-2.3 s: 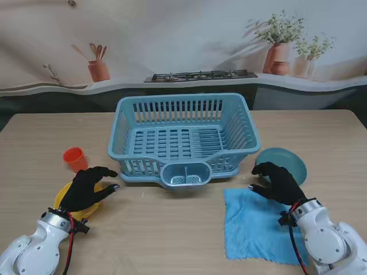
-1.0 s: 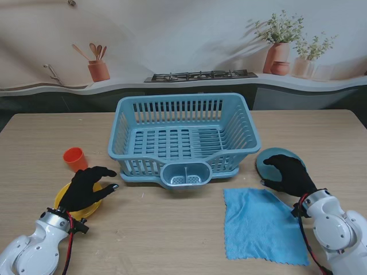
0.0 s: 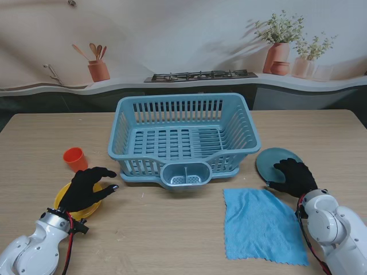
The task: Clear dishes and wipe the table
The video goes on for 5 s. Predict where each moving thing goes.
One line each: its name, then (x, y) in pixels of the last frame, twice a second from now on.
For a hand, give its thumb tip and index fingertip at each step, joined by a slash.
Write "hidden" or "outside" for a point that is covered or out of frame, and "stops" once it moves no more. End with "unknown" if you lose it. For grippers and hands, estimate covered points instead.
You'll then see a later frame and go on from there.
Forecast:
teal plate: (281, 167) (281, 166) (281, 165) (281, 165) (282, 164) (283, 159) (285, 155) (286, 145) (284, 134) (271, 120) (259, 107)
right black-gloved robot hand: (268, 184)/(275, 166) (265, 188)/(273, 168) (268, 187)/(273, 168) (273, 186)/(273, 167) (276, 184)/(273, 167) (280, 174)/(276, 159) (284, 165)/(280, 151) (283, 154)/(281, 138) (281, 143)/(280, 126) (273, 129)/(270, 112) (265, 115)/(259, 97)

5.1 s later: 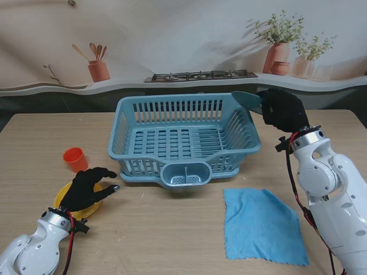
teal plate: (256, 104) (233, 102) (218, 114) (211, 129) (209, 138) (209, 141) (210, 141) (211, 144) (211, 146) (212, 148) (212, 151)
right black-gloved robot hand: (263, 112)/(257, 94) (243, 106)/(236, 90) (228, 116)/(219, 101) (219, 128)/(210, 116) (214, 136)/(206, 124) (211, 136)/(203, 125) (208, 136)/(202, 125) (209, 138)/(202, 128) (209, 141)/(202, 131) (210, 143)/(202, 133) (212, 143)/(205, 138)

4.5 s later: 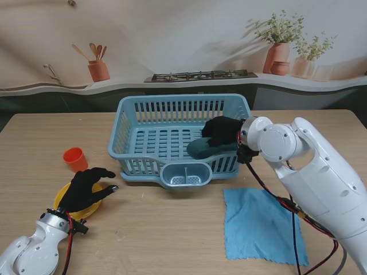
left black-gloved robot hand: (117, 187)/(115, 175) (117, 188)/(115, 175) (116, 188)/(115, 175) (116, 188)/(114, 176) (116, 188)/(114, 176) (115, 188)/(113, 176) (115, 188)/(112, 176) (114, 188)/(111, 175) (112, 188)/(109, 174) (107, 191)/(104, 175) (98, 202)/(92, 184)
right black-gloved robot hand: (210, 143)/(202, 133) (212, 143)/(205, 138) (217, 139)/(211, 135) (230, 127)/(225, 122) (248, 114)/(244, 111) (260, 123)/(256, 120) (265, 131)/(263, 128) (264, 142)/(262, 136) (262, 152)/(262, 144) (262, 156)/(262, 147) (262, 155)/(262, 146)

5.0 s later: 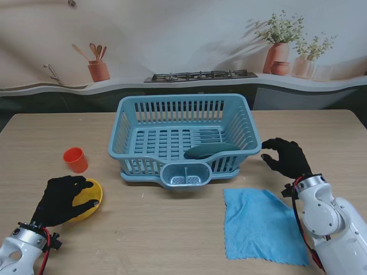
yellow bowl: (79, 199) (79, 199) (80, 196) (80, 193) (80, 191) (79, 188) (74, 183) (70, 176) (72, 170) (76, 157) (80, 144)
left black-gloved robot hand: (98, 202)/(92, 184) (96, 210)/(88, 189) (97, 213)/(86, 190) (96, 211)/(85, 190) (93, 208)/(85, 190) (90, 205)/(84, 190) (86, 200)/(82, 186) (85, 193)/(81, 178) (88, 187)/(83, 171) (92, 176)/(86, 159) (95, 165)/(88, 145)

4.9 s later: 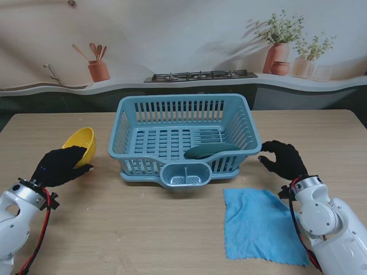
yellow bowl: (77, 148) (90, 131) (115, 118) (133, 116) (148, 117) (158, 120) (166, 121) (172, 120) (177, 122) (178, 124) (181, 127)
left black-gloved robot hand: (93, 168)/(86, 149) (103, 151)/(97, 131) (124, 136)/(121, 115) (141, 133)/(141, 111) (158, 131)/(158, 110) (170, 132)/(171, 111) (179, 132)/(179, 112) (186, 130)/(186, 111) (190, 131)/(189, 112) (191, 134)/(191, 116) (193, 136)/(194, 119)

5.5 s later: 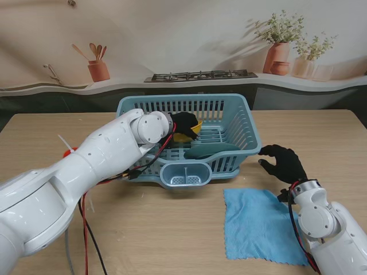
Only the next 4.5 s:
yellow bowl: (185, 129) (187, 131) (190, 132) (193, 134) stops
left black-gloved robot hand: (197, 138)/(197, 122) (200, 140)/(198, 124) (203, 142)/(200, 127) (206, 141)/(201, 129) (207, 139)/(203, 129) (202, 132)/(201, 123) (187, 126)/(187, 118) (163, 123)/(164, 115) (138, 120)/(140, 111) (119, 121)/(123, 111)

